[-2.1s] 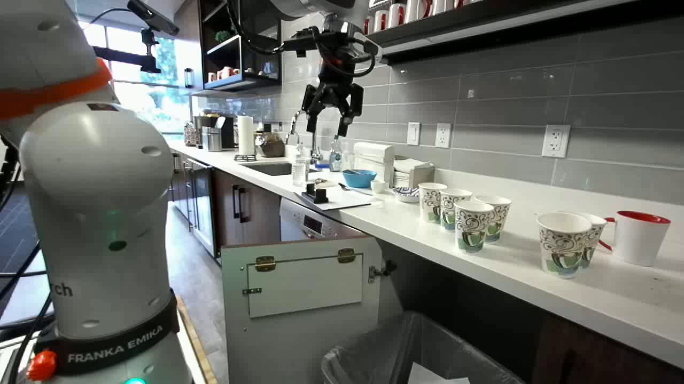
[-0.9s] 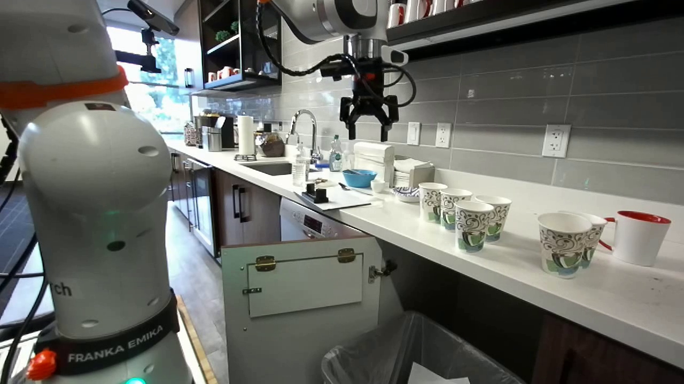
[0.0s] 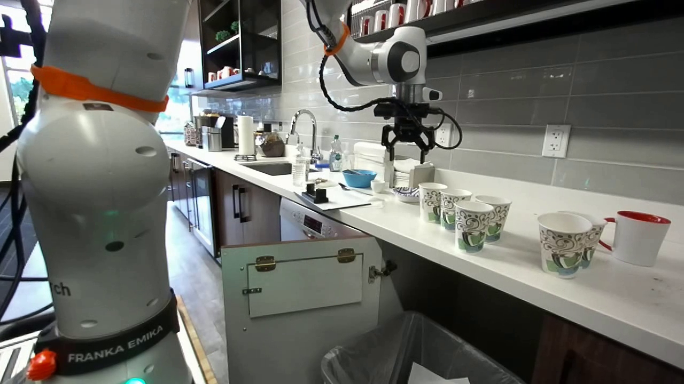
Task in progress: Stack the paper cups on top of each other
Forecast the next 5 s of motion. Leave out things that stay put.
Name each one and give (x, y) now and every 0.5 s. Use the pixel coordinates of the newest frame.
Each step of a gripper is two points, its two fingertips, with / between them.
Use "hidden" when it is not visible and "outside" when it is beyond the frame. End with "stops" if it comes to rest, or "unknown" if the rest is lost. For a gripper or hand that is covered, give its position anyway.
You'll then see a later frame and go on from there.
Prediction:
patterned paper cup: (473, 226) (473, 226) (473, 226) (473, 226) (473, 226) (474, 227) (475, 227) (477, 220) (456, 190) (436, 163) (445, 157)
gripper: (422, 163)/(394, 160) (448, 156)/(419, 155) (472, 161)/(441, 159) (466, 184)/(438, 178) (470, 196)/(442, 189) (472, 205)/(447, 199) (467, 212)/(459, 210) (468, 206)/(467, 205) (444, 176)/(443, 176) (426, 152)/(424, 152) (434, 148)/(433, 149)

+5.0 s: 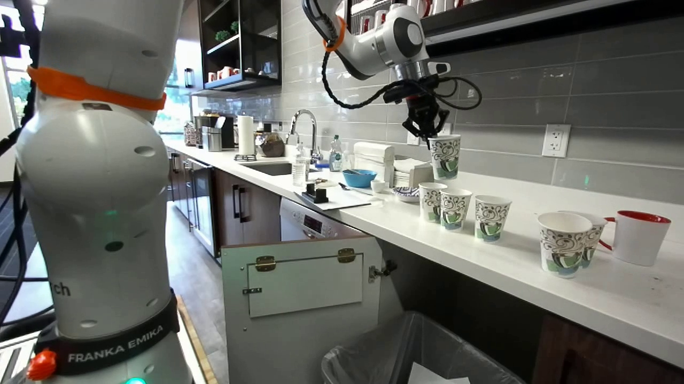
gripper: (434, 148)/(433, 149) (432, 154)/(431, 154) (432, 156)/(430, 156) (433, 157)/(432, 158) (434, 158)/(433, 158) (434, 160)/(433, 160) (436, 160)/(433, 161) (445, 156)/(425, 159) (446, 124)/(418, 131) (474, 91)/(442, 101) (482, 91)/(449, 99)

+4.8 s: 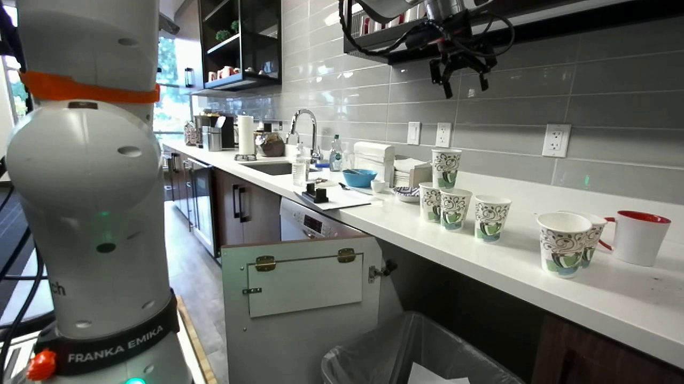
patterned paper cup: (562, 244) (562, 244) (562, 244) (562, 244) (562, 244) (562, 244) (562, 244) (563, 245) (563, 245) (561, 238) (560, 230)
gripper: (485, 90)/(451, 98) (500, 87)/(466, 96) (565, 99)/(528, 106) (583, 145)/(550, 140) (581, 174)/(553, 162) (576, 177)/(549, 164) (602, 206)/(569, 192) (613, 247)/(575, 227) (599, 255)/(566, 234) (585, 253)/(573, 243) (576, 232)/(575, 231)

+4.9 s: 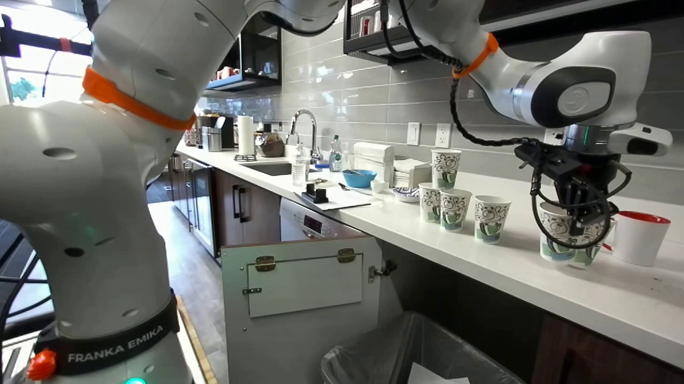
patterned paper cup: (560, 231) (557, 221) (539, 205) (516, 188) (497, 175) (491, 171) (480, 173) stops
gripper: (576, 235)/(575, 234) (575, 222)/(574, 222) (558, 201)/(557, 200) (533, 181)/(532, 180) (514, 168)/(513, 168) (508, 165)/(507, 165) (497, 168)/(496, 168) (491, 166)/(490, 166) (492, 168)/(491, 168) stops

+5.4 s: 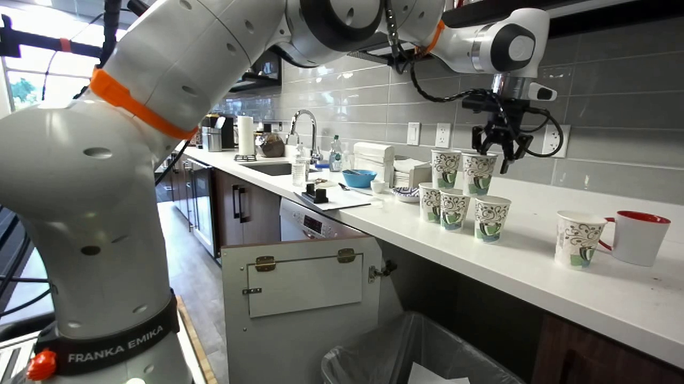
patterned paper cup: (578, 239) (578, 239) (578, 239) (578, 239) (578, 239) (578, 239) (576, 239) (570, 225) (554, 184) (538, 143) (509, 116)
gripper: (503, 173)/(483, 167) (524, 158)/(491, 150) (573, 148)/(533, 140) (605, 181)/(562, 170) (632, 209)/(584, 197) (646, 224)/(597, 211) (623, 232)/(602, 225) (596, 227)/(594, 227) (601, 193)/(599, 193) (575, 128)/(573, 128) (530, 95)/(528, 96)

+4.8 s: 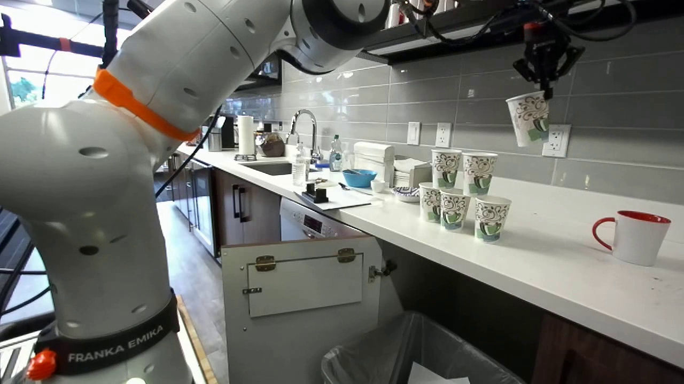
patterned paper cup: (529, 118) (485, 115) (461, 117) (457, 119) (462, 119) (463, 122) (462, 126) stops
gripper: (550, 99)/(548, 100) (501, 98)/(500, 98) (477, 101)/(475, 101) (474, 106)/(473, 106) (481, 105)/(480, 105) (482, 107)/(480, 107) (481, 114)/(479, 114) (479, 117)/(478, 117) (486, 120)/(469, 118) (493, 113)/(459, 109) (492, 98)/(458, 94)

